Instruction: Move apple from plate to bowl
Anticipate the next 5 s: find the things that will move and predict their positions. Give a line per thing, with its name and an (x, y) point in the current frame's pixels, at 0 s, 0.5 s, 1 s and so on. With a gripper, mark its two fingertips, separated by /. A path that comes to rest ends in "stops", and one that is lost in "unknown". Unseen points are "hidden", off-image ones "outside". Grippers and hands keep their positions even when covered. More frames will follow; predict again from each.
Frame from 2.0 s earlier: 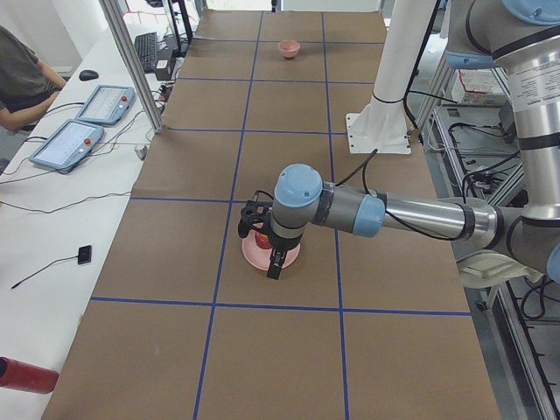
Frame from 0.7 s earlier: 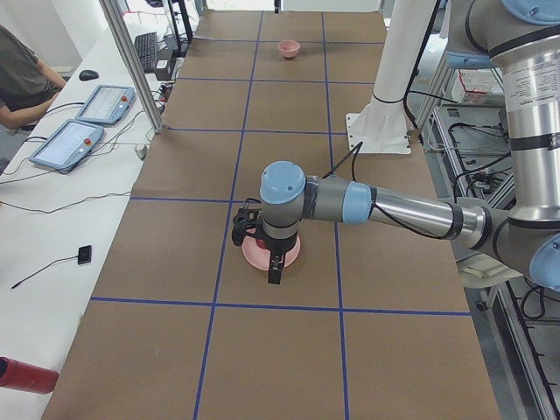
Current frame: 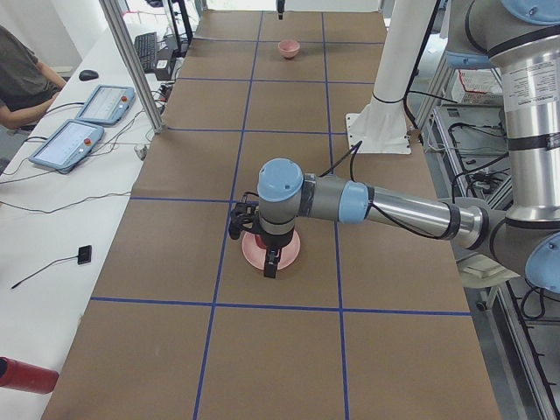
small pink bowl: (289, 49) (289, 49) (289, 49) (289, 49) (288, 49) (287, 49) (279, 57) (267, 69) (256, 88) (245, 108) (242, 119)
robot's right gripper: (282, 24)/(283, 17) (284, 38)/(284, 31) (288, 45)/(288, 38) (289, 46)/(289, 38) (290, 48)/(290, 44) (289, 47)/(289, 46) (284, 44)/(285, 43) (271, 65)/(271, 64) (257, 98)/(258, 98) (248, 113)/(248, 113) (251, 118)/(251, 117)

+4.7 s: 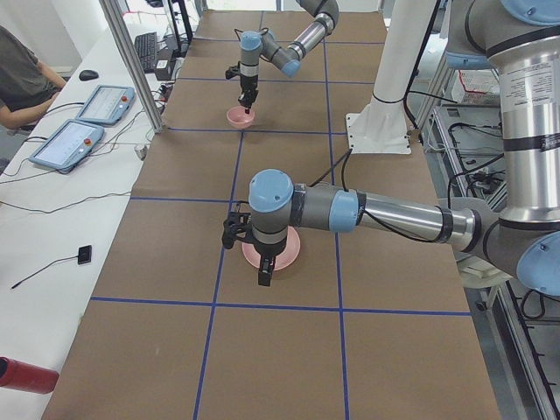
robot's left gripper: (266, 282)/(272, 252) (266, 282)/(272, 252) (266, 282)/(273, 252) (265, 279)/(270, 249) (263, 252)/(266, 226) (266, 238)/(271, 216) (260, 237)/(266, 216) (262, 244)/(267, 223) (263, 246)/(268, 225) stops
robot's right gripper: (248, 115)/(249, 115) (251, 118)/(251, 118) (250, 120)/(254, 117) (246, 112)/(257, 105) (253, 70)/(263, 67) (270, 45)/(275, 40) (278, 37)/(281, 31) (281, 37)/(284, 31) stops

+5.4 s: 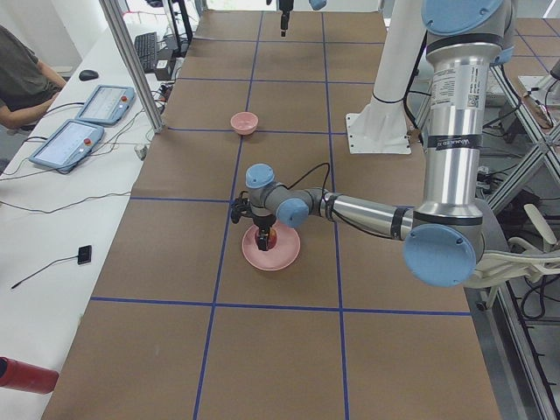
red apple: (266, 237) (262, 215) (259, 192) (255, 165) (251, 128) (243, 110) (243, 112) (244, 117) stops
robot's left gripper: (265, 251)/(269, 231) (267, 245)/(271, 227) (261, 224)/(263, 205) (259, 172)/(259, 156) (251, 130)/(251, 117) (244, 116)/(243, 104) (244, 122)/(243, 111) (248, 125)/(247, 114) (247, 128)/(246, 117) (247, 126)/(246, 114) (246, 121)/(246, 108)
robot's right gripper: (283, 37)/(286, 31) (283, 38)/(285, 31) (282, 37)/(285, 31) (283, 33)/(285, 26) (283, 28)/(283, 21) stops

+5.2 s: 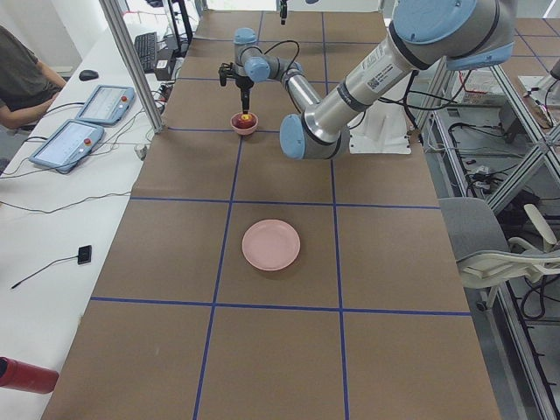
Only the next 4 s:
robot's left gripper: (246, 116)/(245, 102) (244, 132)/(246, 117) (239, 184)/(246, 165) (253, 242)/(261, 219) (257, 263)/(266, 237) (255, 261)/(261, 232) (248, 255)/(254, 226) (250, 253)/(256, 224) (253, 246)/(259, 217)
robot's right gripper: (283, 25)/(282, 18) (283, 26)/(281, 18) (279, 26)/(277, 19) (278, 21)/(277, 16) (273, 17)/(272, 11) (273, 17)/(273, 9) (277, 11)/(278, 2) (278, 11)/(279, 3) (281, 12)/(282, 5)

